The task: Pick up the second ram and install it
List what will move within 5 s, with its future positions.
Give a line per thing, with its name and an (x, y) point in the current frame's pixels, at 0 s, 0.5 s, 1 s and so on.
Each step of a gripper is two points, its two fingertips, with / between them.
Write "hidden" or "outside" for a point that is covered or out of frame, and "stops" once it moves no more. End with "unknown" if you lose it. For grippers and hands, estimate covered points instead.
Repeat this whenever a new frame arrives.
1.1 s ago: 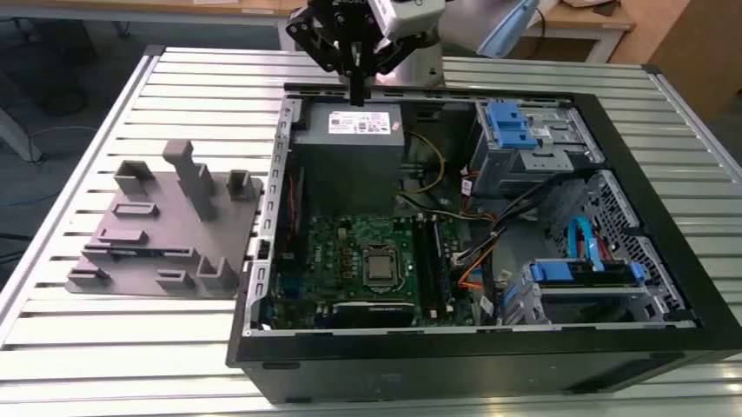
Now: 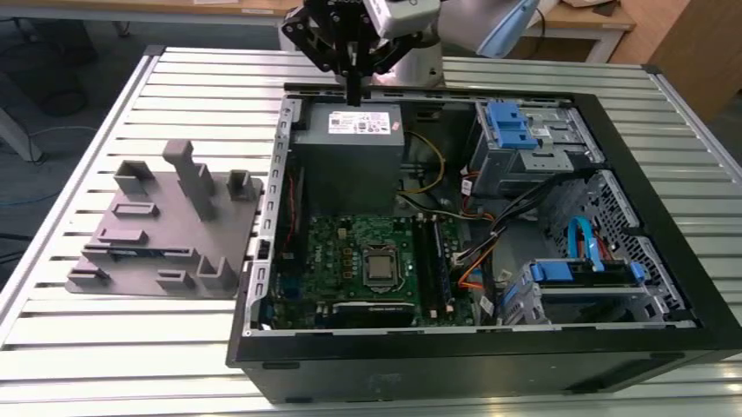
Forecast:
gripper: (356, 102)/(355, 102) (342, 102)/(341, 102) (326, 102)/(326, 102) (312, 102)/(311, 102) (297, 101)/(296, 101) (280, 101)/(279, 101) (261, 100)/(260, 100) (242, 100)/(242, 100) (227, 101)/(226, 101) (212, 102)/(212, 101) (197, 103)/(197, 103)

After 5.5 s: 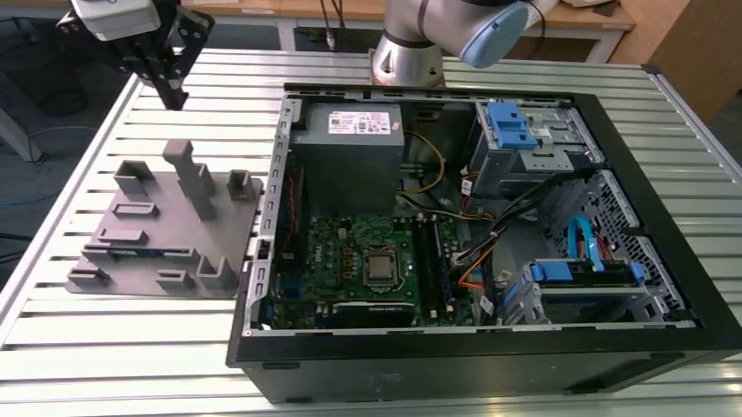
gripper: (182, 105)/(181, 105) (170, 107)/(170, 107) (162, 109)/(161, 109) (154, 111)/(153, 111) (147, 113)/(146, 113) (139, 116)/(139, 116) (133, 120)/(132, 120) (128, 123)/(127, 123) (124, 125)/(123, 125) (120, 128)/(119, 127) (117, 129)/(116, 129)

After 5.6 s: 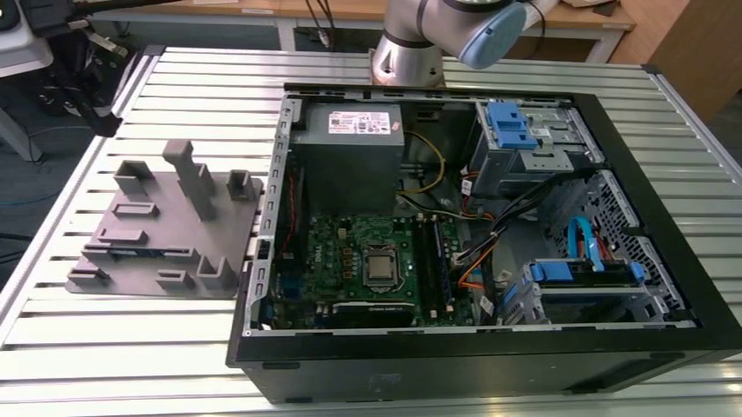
gripper: (113, 131)/(112, 131) (109, 133)/(109, 133) (105, 135)/(104, 135) (101, 139)/(101, 139) (99, 142)/(98, 142) (99, 143)/(98, 142) (97, 145)/(96, 145) (98, 151)/(97, 151) (100, 154)/(99, 154) stops

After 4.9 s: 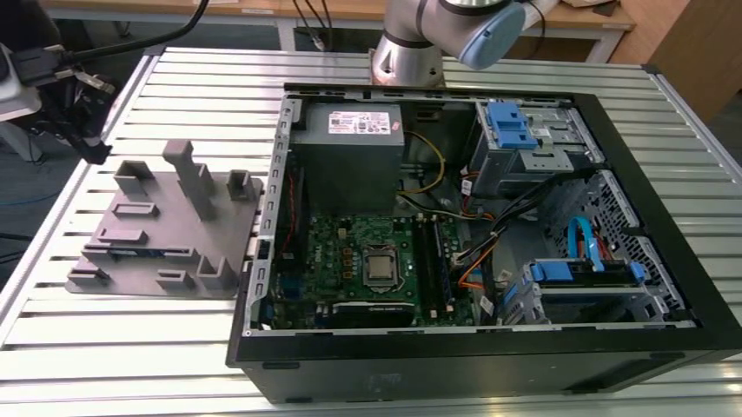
gripper: (102, 158)/(101, 158) (103, 160)/(102, 160) (104, 162)/(104, 162) (106, 164)/(105, 164) (107, 166)/(106, 166) (108, 168)/(108, 168) (111, 171)/(110, 171) (114, 176)/(114, 176) (118, 182)/(117, 182) (119, 188)/(119, 187) (121, 191)/(120, 191)

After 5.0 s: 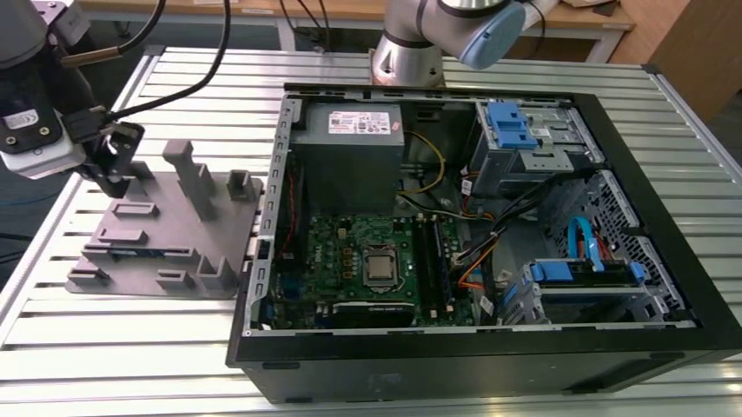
gripper: (121, 191)/(120, 191) (123, 195)/(122, 195) (124, 199)/(124, 199) (126, 202)/(126, 202) (128, 205)/(128, 205) (131, 210)/(131, 210) (134, 213)/(133, 213) (135, 216)/(135, 216) (138, 219)/(137, 219) (140, 223)/(140, 223) (140, 227)/(139, 227)

